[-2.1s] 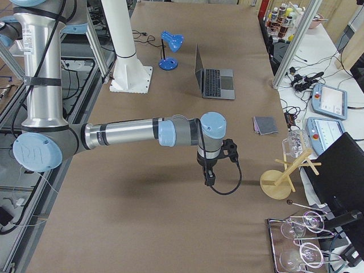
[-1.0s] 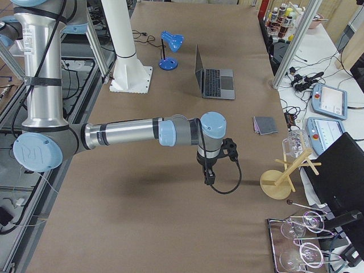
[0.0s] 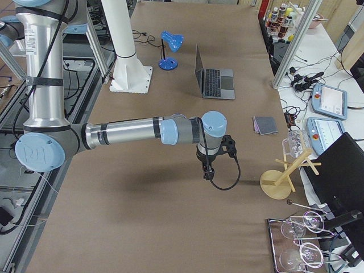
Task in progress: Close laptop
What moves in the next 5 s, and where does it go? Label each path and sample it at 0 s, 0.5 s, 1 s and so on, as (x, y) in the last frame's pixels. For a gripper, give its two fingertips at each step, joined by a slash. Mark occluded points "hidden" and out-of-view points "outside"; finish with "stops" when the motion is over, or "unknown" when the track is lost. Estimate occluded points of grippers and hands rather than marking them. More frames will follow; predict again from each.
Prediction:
left gripper: (209, 180)/(209, 179) (207, 162)/(207, 160) (202, 140)/(203, 139) (193, 113)/(193, 112) (183, 86)/(184, 85) (180, 71)/(182, 70) (186, 70)/(187, 69) (192, 70)/(192, 68) (194, 69)/(195, 68) stops

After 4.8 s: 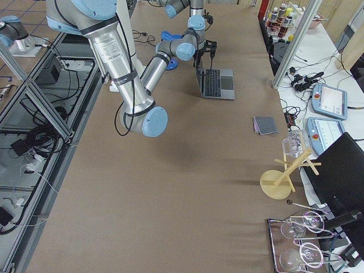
left gripper: (196, 68)/(197, 67) (198, 69)/(199, 68) (200, 70)/(201, 69) (204, 71)/(205, 70) (214, 73)/(215, 72) (224, 78)/(224, 76) (232, 85)/(233, 84) (231, 87)/(232, 86) (229, 94)/(229, 92) (223, 109)/(224, 108) (217, 126)/(218, 125)
right gripper: (197, 43)/(197, 42) (198, 43)/(198, 42) (200, 44)/(200, 42) (203, 44)/(203, 43) (213, 48)/(213, 47) (221, 54)/(221, 53) (227, 63)/(227, 62) (227, 67)/(227, 66) (226, 60)/(226, 59) (222, 36)/(222, 35) (218, 14)/(218, 13)

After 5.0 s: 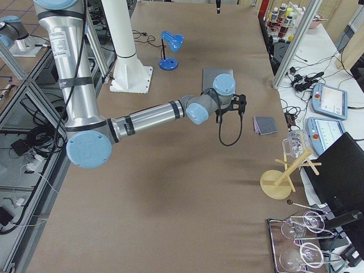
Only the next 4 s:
left gripper: (218, 123)/(219, 122) (208, 154)/(208, 153) (198, 185)/(198, 184) (195, 197)/(195, 195) (196, 201)/(196, 200) (195, 200)/(195, 198) (195, 199)/(195, 197) (196, 197)/(196, 196) (197, 196)/(197, 194)

